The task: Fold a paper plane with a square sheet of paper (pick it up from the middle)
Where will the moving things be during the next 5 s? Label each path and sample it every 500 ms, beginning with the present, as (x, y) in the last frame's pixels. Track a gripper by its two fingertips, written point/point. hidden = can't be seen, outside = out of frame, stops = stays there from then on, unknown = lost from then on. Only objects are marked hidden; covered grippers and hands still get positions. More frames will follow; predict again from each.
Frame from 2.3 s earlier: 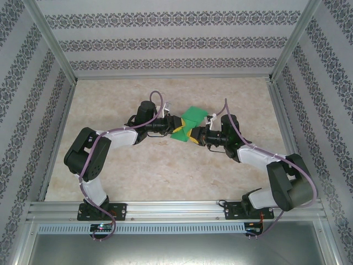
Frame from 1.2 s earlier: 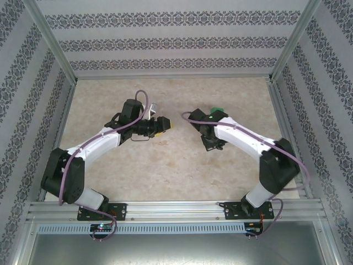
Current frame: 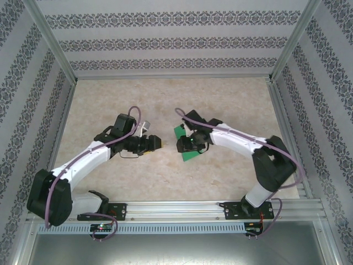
robot's left gripper: (155, 149)/(163, 146) (175, 139)/(179, 138) (184, 142)/(188, 141) (184, 147)/(187, 146) (184, 147)/(188, 146) (184, 147)/(188, 146) (184, 147)/(188, 146) (185, 146)/(188, 146) (183, 143)/(185, 143) (176, 143)/(178, 143) (176, 144)/(178, 144)
robot's right gripper: (180, 150)/(188, 149) (197, 146)/(204, 148) (197, 149)/(203, 151) (194, 149)/(198, 150) (194, 151)/(197, 152) (197, 154)/(202, 156) (194, 153)/(199, 155) (196, 152)/(196, 152) (196, 153)/(196, 153) (196, 153)/(196, 153) (191, 153)/(191, 153)

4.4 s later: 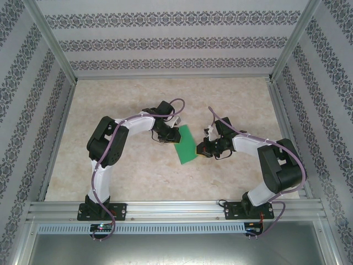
robot's right gripper: (196, 153)/(196, 153) (192, 153)/(192, 153) (186, 151)/(186, 151) (183, 150)/(183, 150) (183, 150)/(183, 150) (184, 150)/(184, 150) (184, 151)/(184, 151) (183, 150)/(185, 151) (180, 149)/(185, 151) (181, 150)/(185, 151) (184, 151)/(184, 151)

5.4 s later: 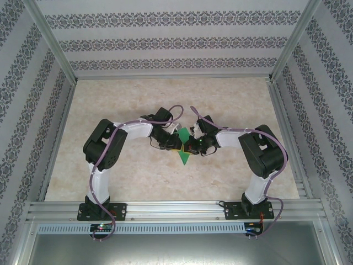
robot's right gripper: (184, 151)/(184, 151) (184, 152)/(184, 152) (183, 151)/(184, 151) (181, 156)/(181, 156) (180, 158)/(181, 158) (180, 158)/(181, 158) (179, 158)/(180, 159) (180, 162)/(181, 163) (180, 163)/(181, 163) (181, 166)/(182, 167) (181, 157)/(182, 158)

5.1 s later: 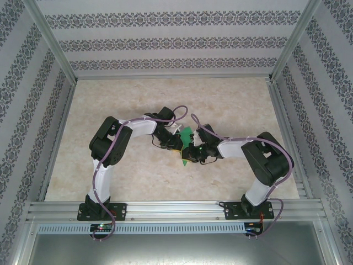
robot's right gripper: (181, 158)/(183, 158) (183, 164)/(184, 164) (189, 151)/(190, 151) (189, 147)/(190, 148) (196, 143)/(196, 144) (190, 143)/(190, 143) (193, 142)/(193, 142) (200, 139)/(200, 139) (199, 140)/(202, 142) (192, 146)/(196, 148) (190, 143)/(192, 146)

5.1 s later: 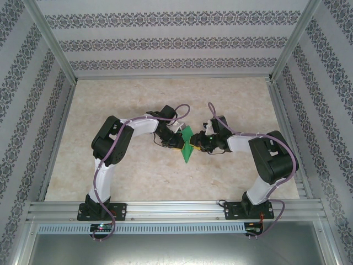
robot's right gripper: (189, 143)/(192, 145) (191, 145)/(193, 147) (190, 143)/(192, 145) (189, 145)/(191, 146) (190, 149)/(191, 149) (189, 148)/(189, 148) (186, 147)/(187, 148) (184, 147)/(185, 147) stops

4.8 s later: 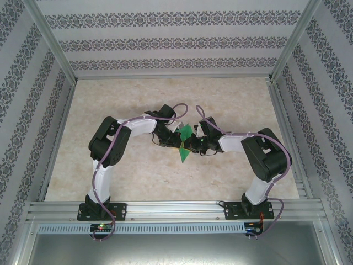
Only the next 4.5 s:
robot's left gripper: (179, 148)/(180, 148) (178, 147)/(178, 147) (178, 147)/(178, 147) (178, 147)/(178, 147) (178, 147)/(178, 147) (176, 145)/(176, 145) (174, 140)/(178, 140) (176, 138)/(180, 138) (176, 140)/(178, 140) (176, 140)/(177, 140)

